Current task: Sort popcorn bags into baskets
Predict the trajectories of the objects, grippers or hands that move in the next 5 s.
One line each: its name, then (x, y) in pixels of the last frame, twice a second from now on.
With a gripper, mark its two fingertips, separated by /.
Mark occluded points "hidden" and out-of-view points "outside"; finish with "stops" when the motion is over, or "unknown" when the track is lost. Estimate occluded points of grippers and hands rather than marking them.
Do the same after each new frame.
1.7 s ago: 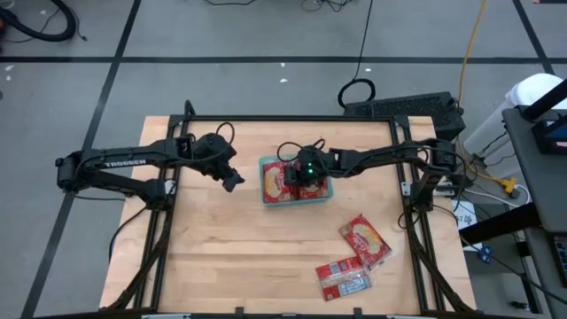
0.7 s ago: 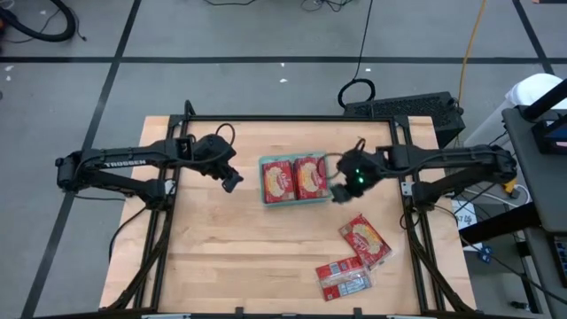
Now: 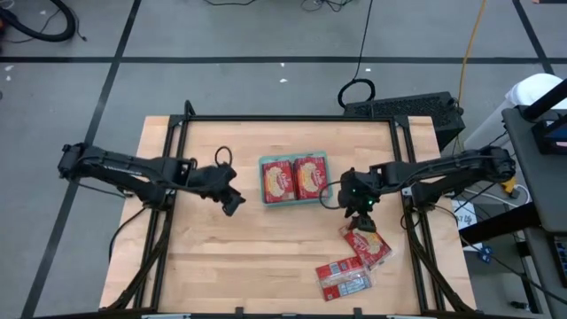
red popcorn bag: (366, 241) (366, 242) (358, 237) (339, 223) (333, 189) (336, 140) (330, 111) (305, 108) (289, 113) (288, 122) (300, 153)
robot's left gripper: (240, 195)/(245, 200) (257, 215)/(261, 220) (261, 217)/(266, 223) (268, 211)/(273, 216) (273, 191)/(282, 199) (285, 162)/(289, 165) (295, 147)/(293, 141) (294, 134)/(287, 128) (288, 126)/(279, 122) (283, 122)/(282, 122) (297, 145)/(297, 145)
robot's right gripper: (348, 229)/(345, 218) (349, 229)/(345, 219) (349, 230)/(348, 228) (338, 218)/(337, 218) (328, 183)/(328, 183) (343, 126)/(343, 126) (345, 102)/(345, 102) (314, 98)/(314, 98) (300, 105)/(300, 105) (305, 114)/(305, 114) (342, 147)/(344, 148)

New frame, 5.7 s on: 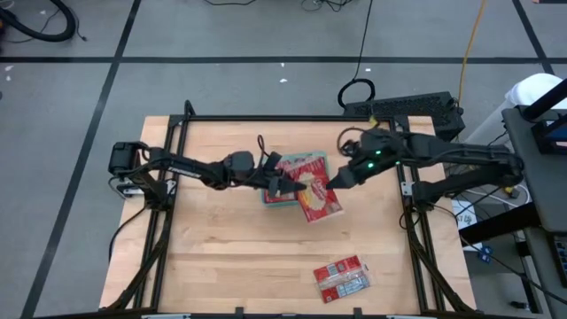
red popcorn bag: (318, 197) (318, 200) (319, 189) (312, 164) (305, 153) (308, 160) (311, 168) (313, 172) stops
robot's left gripper: (305, 187)/(305, 187) (306, 191)/(306, 191) (306, 181)/(306, 184) (285, 151)/(287, 157) (250, 159)/(255, 163) (241, 170)/(247, 174) (241, 170)/(247, 174) (242, 169)/(248, 173) (244, 165)/(250, 168) (258, 175)/(263, 178) (296, 208)/(299, 215)
robot's right gripper: (326, 187)/(332, 184) (321, 188)/(322, 186) (325, 180)/(325, 180) (329, 165)/(329, 165) (311, 151)/(311, 151) (313, 155)/(313, 155) (317, 168)/(318, 168) (319, 169)/(322, 169) (320, 170)/(325, 169) (326, 161)/(332, 158) (337, 160)/(341, 155)

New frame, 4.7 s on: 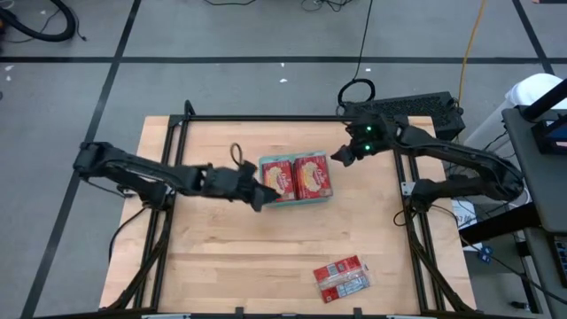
red popcorn bag: (342, 278) (342, 278) (342, 278) (342, 278) (342, 278) (342, 278) (345, 265) (348, 252) (342, 243) stops
robot's left gripper: (275, 190)/(280, 194) (309, 219)/(312, 229) (323, 239)/(325, 250) (327, 254)/(326, 268) (325, 266)/(323, 280) (316, 241)/(316, 254) (320, 274)/(317, 281) (319, 244)/(319, 250) (314, 236)/(315, 241) stops
robot's right gripper: (330, 157)/(335, 154) (340, 166)/(342, 161) (350, 174)/(352, 169) (347, 175)/(350, 170) (345, 179)/(348, 175) (343, 178)/(347, 174) (344, 177)/(347, 172) (345, 179)/(349, 175) (364, 208)/(370, 205) (354, 225)/(359, 224) (355, 232)/(359, 230)

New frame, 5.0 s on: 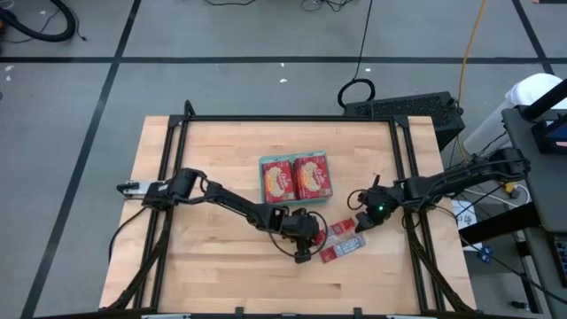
red popcorn bag: (339, 240) (333, 217) (326, 195) (320, 172) (314, 140) (315, 141) (319, 130) (324, 128) (327, 131) (325, 137) (296, 169)
robot's left gripper: (313, 238)/(313, 243) (307, 226)/(310, 231) (286, 193)/(290, 196) (289, 175)/(293, 173) (302, 155)/(306, 145) (310, 144)/(312, 132) (309, 133)/(310, 120) (314, 129)/(314, 124) (313, 138)/(314, 137) (309, 140)/(309, 140) (282, 165)/(282, 165)
robot's right gripper: (355, 232)/(359, 230) (342, 227)/(342, 227) (338, 206)/(338, 206) (330, 159)/(330, 159) (329, 130)/(329, 130) (328, 125)/(328, 125) (322, 133)/(322, 133) (316, 145)/(316, 145) (316, 154)/(316, 154) (319, 167)/(320, 159) (312, 186)/(314, 180)

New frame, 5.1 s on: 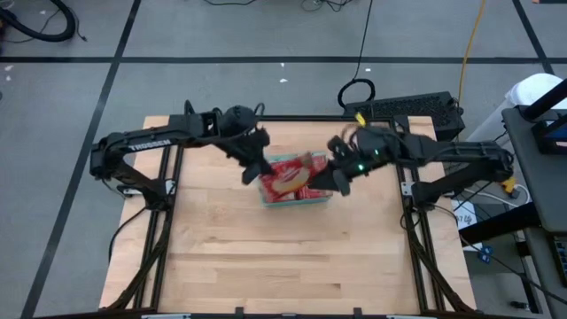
red popcorn bag: (289, 176) (274, 204) (271, 211) (290, 196) (295, 153) (315, 113) (299, 119) (284, 118) (273, 121) (266, 127) (268, 123)
robot's left gripper: (275, 172)/(275, 172) (258, 199)/(258, 199) (256, 202)/(256, 203) (248, 174)/(250, 183) (253, 134)/(261, 143) (277, 117)/(284, 122) (291, 121)/(293, 125) (289, 123)/(289, 124) (266, 129)/(265, 129) (261, 135)/(260, 135) (262, 130)/(262, 131)
robot's right gripper: (308, 187)/(309, 182) (281, 192)/(283, 184) (276, 209)/(276, 206) (294, 193)/(294, 193) (304, 154)/(305, 153) (324, 120)/(324, 120) (311, 125)/(311, 125) (304, 123)/(304, 123) (296, 136)/(297, 135) (279, 135)/(279, 133) (278, 128)/(278, 128)

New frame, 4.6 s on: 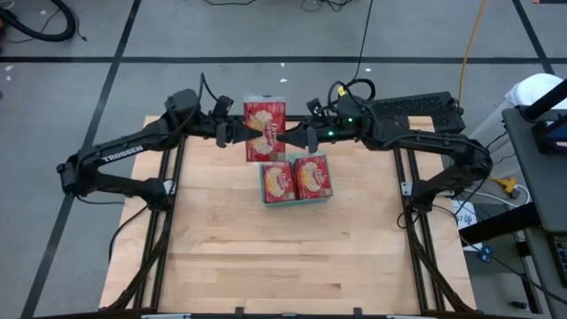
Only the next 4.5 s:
red popcorn bag: (265, 128) (269, 121) (278, 146) (281, 168) (277, 178) stops
robot's left gripper: (262, 133)/(261, 134) (261, 134)/(262, 136) (247, 149)/(253, 152) (247, 152)/(251, 155) (247, 156)/(251, 160) (247, 162)/(250, 167) (242, 164)/(244, 169) (236, 166)/(237, 173) (238, 146)/(240, 155) (236, 153)/(236, 153)
robot's right gripper: (277, 136)/(278, 134) (280, 127)/(280, 127) (287, 148)/(287, 148) (289, 170)/(289, 170) (280, 178)/(280, 178) (283, 176)/(285, 177) (285, 174)/(289, 175) (285, 165)/(288, 165) (293, 147)/(295, 145) (315, 143)/(315, 143)

